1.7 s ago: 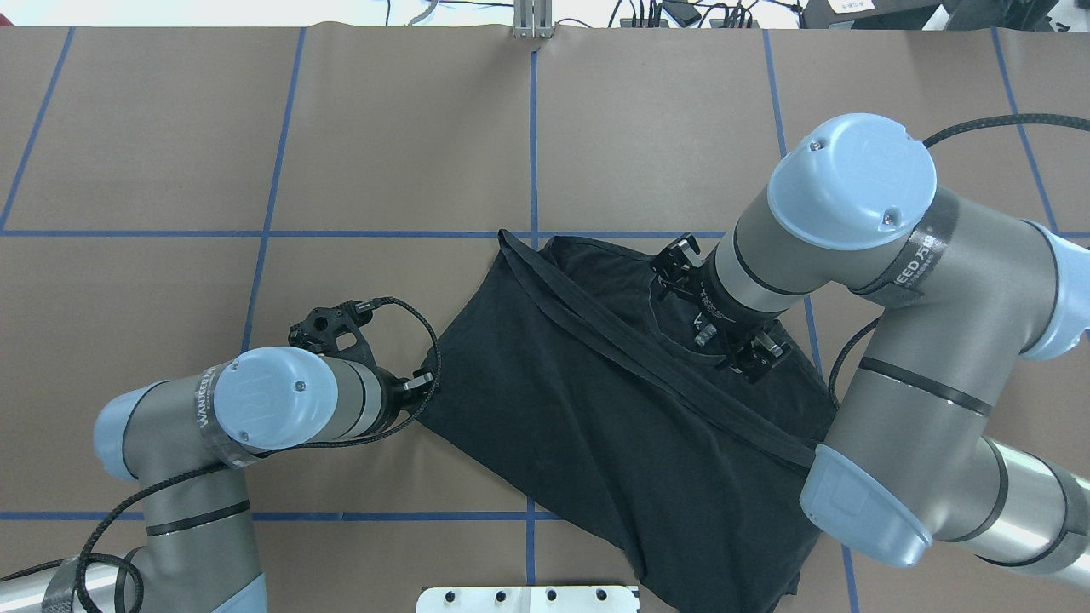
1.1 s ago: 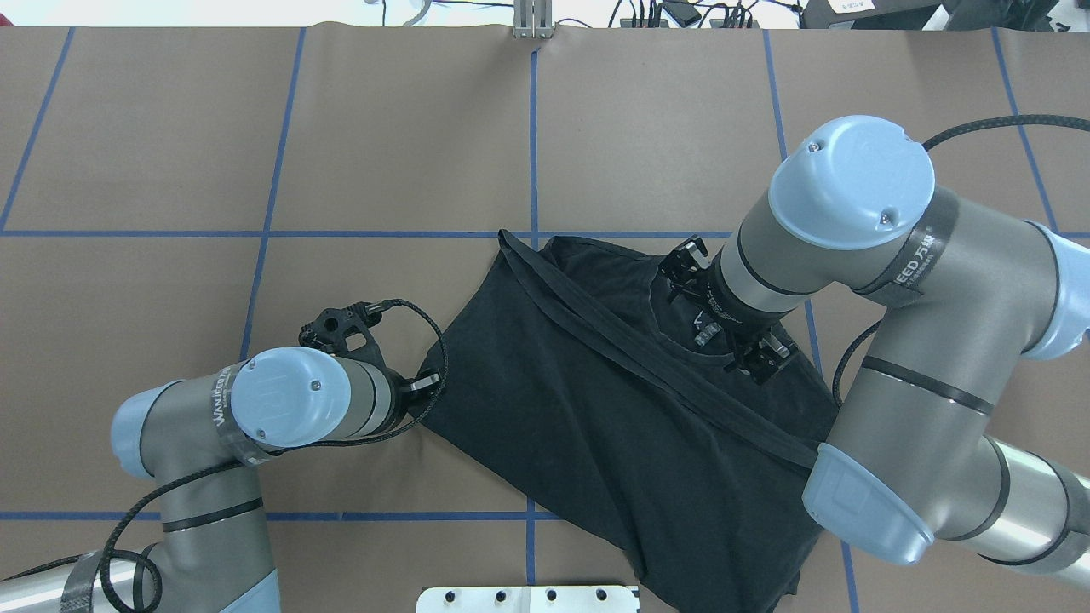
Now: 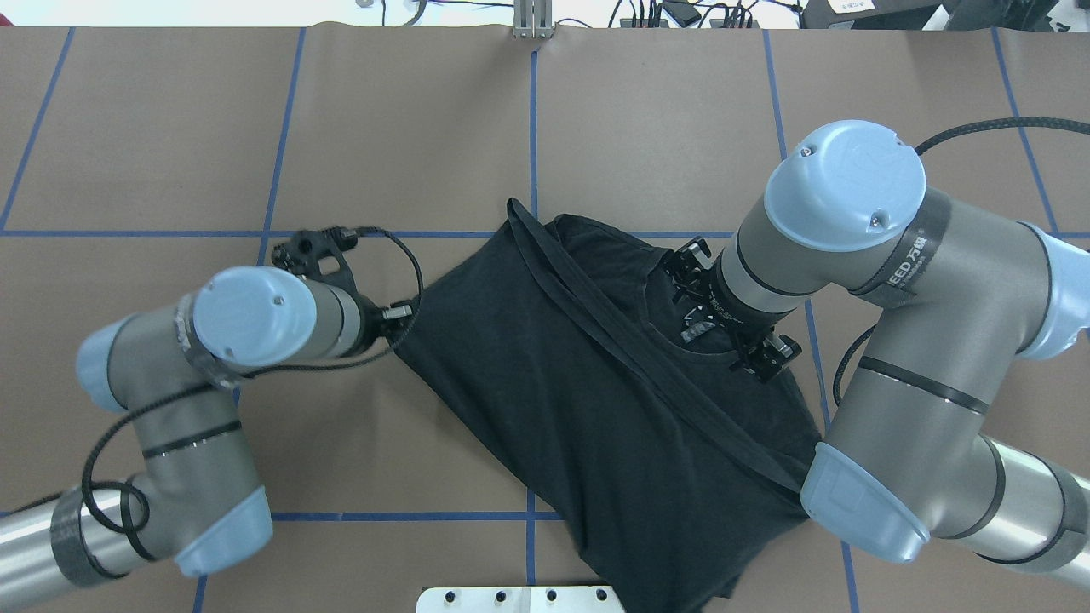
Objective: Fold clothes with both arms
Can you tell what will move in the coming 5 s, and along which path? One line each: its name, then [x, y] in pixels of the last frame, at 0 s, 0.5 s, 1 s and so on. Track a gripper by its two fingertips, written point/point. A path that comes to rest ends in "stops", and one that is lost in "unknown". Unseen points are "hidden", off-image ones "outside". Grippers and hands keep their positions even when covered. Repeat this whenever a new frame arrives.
black T-shirt: [613, 395] [565, 341] [534, 297] [526, 284] stops
robot's left gripper: [386, 325]/[387, 325] [384, 199]/[385, 199] [417, 111]/[418, 111] [411, 74]/[442, 67] [324, 131]/[383, 118] [247, 180]/[307, 167] [228, 193]/[289, 180] stops
robot's right gripper: [682, 302]/[734, 362] [683, 297]/[736, 357] [683, 293]/[737, 352] [636, 310]/[692, 363] [584, 390]/[656, 406] [579, 438]/[644, 409] [547, 462]/[604, 427] [553, 466]/[589, 443] [558, 459]/[592, 438] [569, 457]/[596, 441] [597, 451]/[598, 450]

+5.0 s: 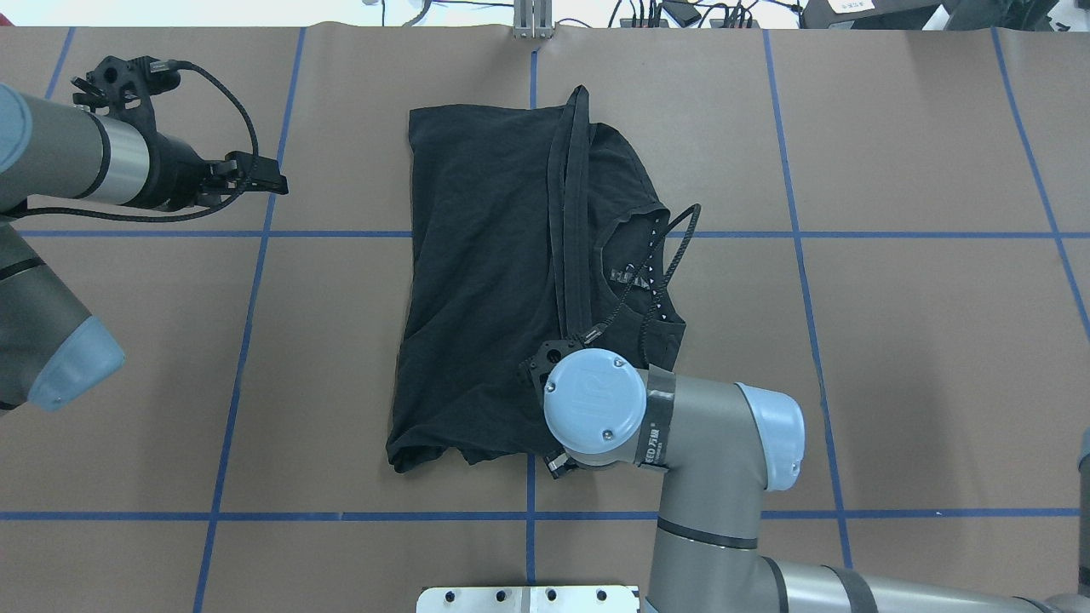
black T-shirt: [526, 284] [547, 317] [552, 328] [553, 335] [555, 342] [555, 342] [555, 342] [555, 342] [555, 342] [558, 346] [571, 366]
robot's right gripper: [597, 451]/[598, 450] [645, 473]/[646, 472] [661, 523]/[665, 522] [647, 506]/[695, 499] [593, 448]/[658, 437] [624, 440]/[640, 436] [622, 449]/[639, 444] [621, 453]/[642, 446] [634, 447]/[634, 446] [670, 459]/[670, 459] [683, 482]/[683, 482]

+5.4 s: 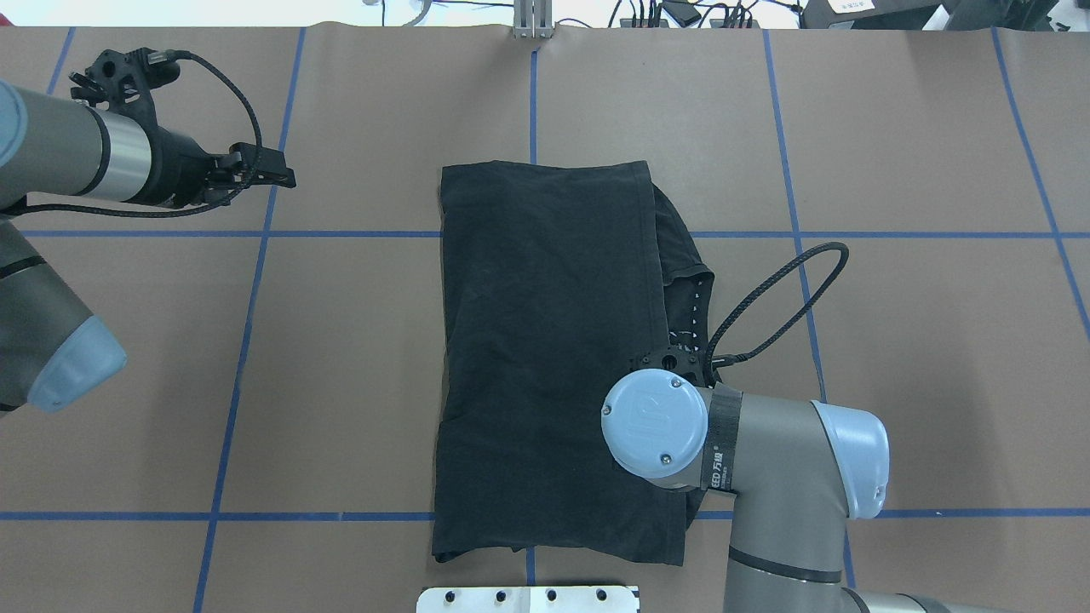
robot's left gripper: [231, 197]/[291, 180] [232, 196]/[292, 180] [232, 196]/[292, 179] [232, 195]/[293, 179] [232, 195]/[292, 179] [232, 195]/[292, 178] [232, 195]/[292, 178] [228, 194]/[288, 178] [233, 197]/[292, 176] [276, 232]/[327, 196] [337, 359]/[383, 318]
robot's right gripper: [666, 470]/[702, 471] [631, 452]/[693, 488] [652, 437]/[694, 492] [665, 442]/[698, 499] [667, 470]/[702, 526] [668, 484]/[703, 538] [671, 491]/[695, 528] [675, 497]/[685, 512] [679, 502]/[680, 503] [682, 503]/[683, 504] [691, 504]/[692, 505]

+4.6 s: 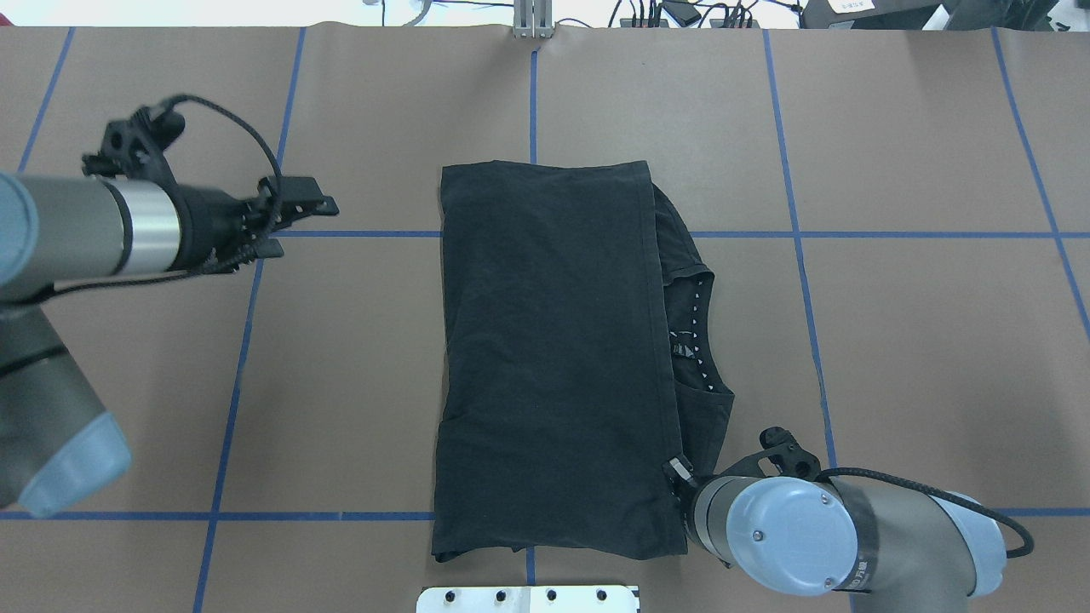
black T-shirt: [571, 366] [571, 366] [571, 366] [571, 366] [571, 366] [571, 366] [571, 366] [571, 365] [574, 354] [575, 318] [575, 281]
robot's left gripper: [283, 247]/[334, 209] [346, 380]/[392, 339] [394, 487]/[439, 455] [411, 543]/[454, 516] [430, 547]/[471, 523] [433, 546]/[470, 525] [447, 542]/[459, 536] [456, 535]/[457, 534] [456, 509]/[457, 508] [437, 373]/[438, 372] [444, 242]/[445, 241]
robot's right gripper: [684, 503]/[684, 504] [692, 504]/[692, 505] [692, 506]/[692, 507] [689, 506]/[690, 507] [689, 504]/[690, 505] [688, 505]/[689, 506] [689, 504]/[690, 505] [691, 496]/[692, 497] [698, 462]/[699, 463] [693, 375]/[693, 376] [679, 256]/[680, 257]

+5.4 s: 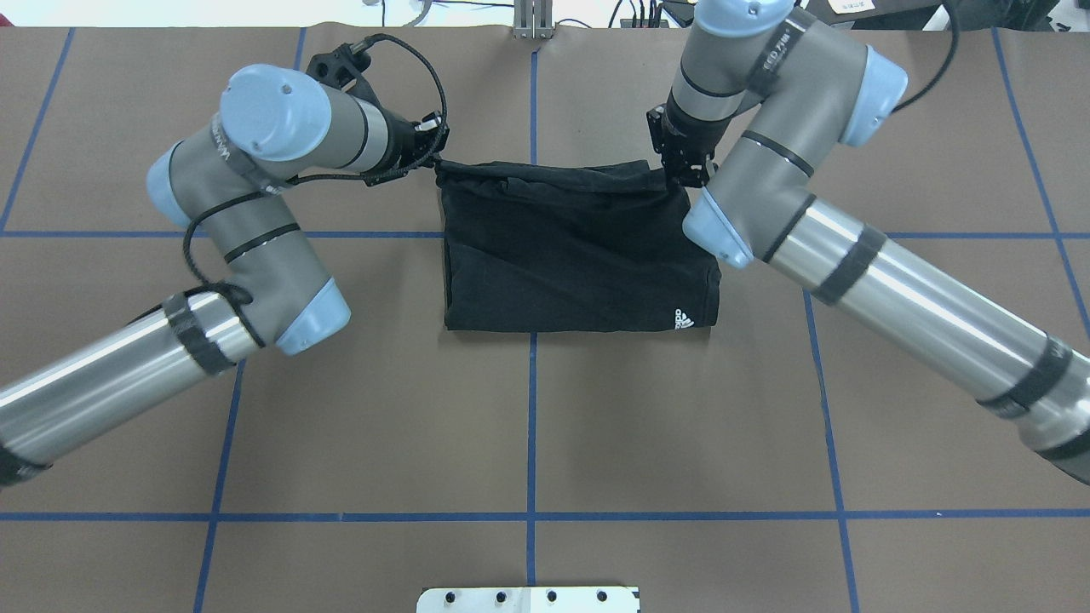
robot's left gripper: [432, 162]/[436, 159] [399, 128]/[436, 104] [387, 116]/[439, 88] [333, 121]/[388, 107] [280, 142]/[338, 132] [268, 151]/[325, 141] [261, 154]/[319, 145] [257, 157]/[314, 147] [241, 157]/[299, 152] [141, 151]/[201, 162] outside/[38, 183]
robot's right gripper: [668, 185]/[669, 186] [646, 138]/[672, 165] [639, 114]/[680, 157] [589, 164]/[635, 203] [543, 212]/[585, 238] [540, 220]/[541, 221] [531, 185]/[531, 185] [533, 149]/[533, 149] [580, 89]/[580, 89] [782, 147]/[782, 147] [993, 213]/[997, 214]

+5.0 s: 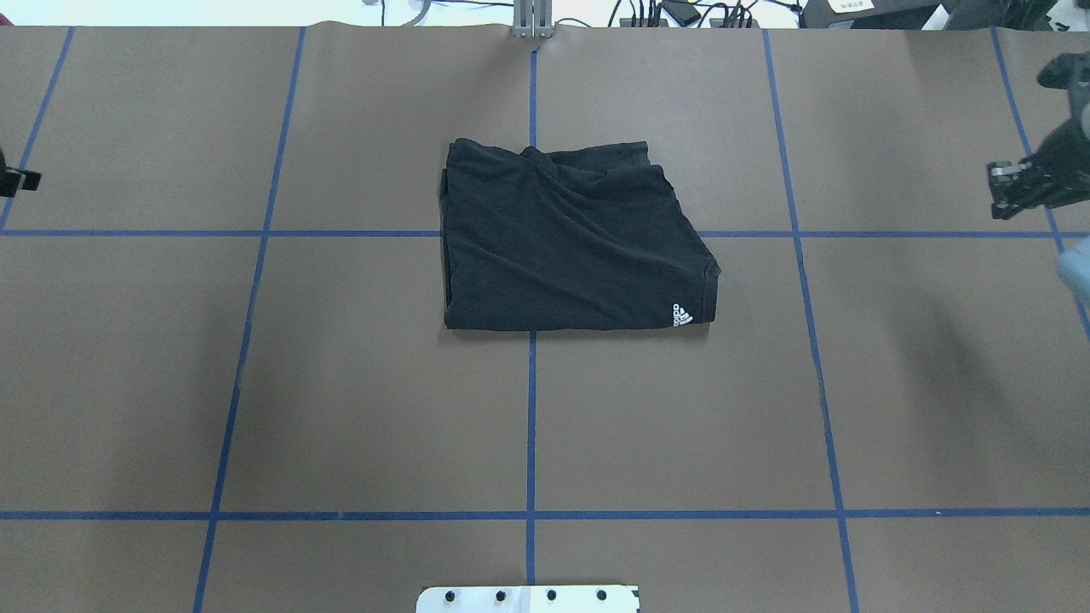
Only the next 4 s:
robot's left gripper: outside/[38, 183] outside outside outside outside outside outside outside outside
robot's right gripper: [993, 213]/[997, 214] outside outside outside outside outside outside outside outside

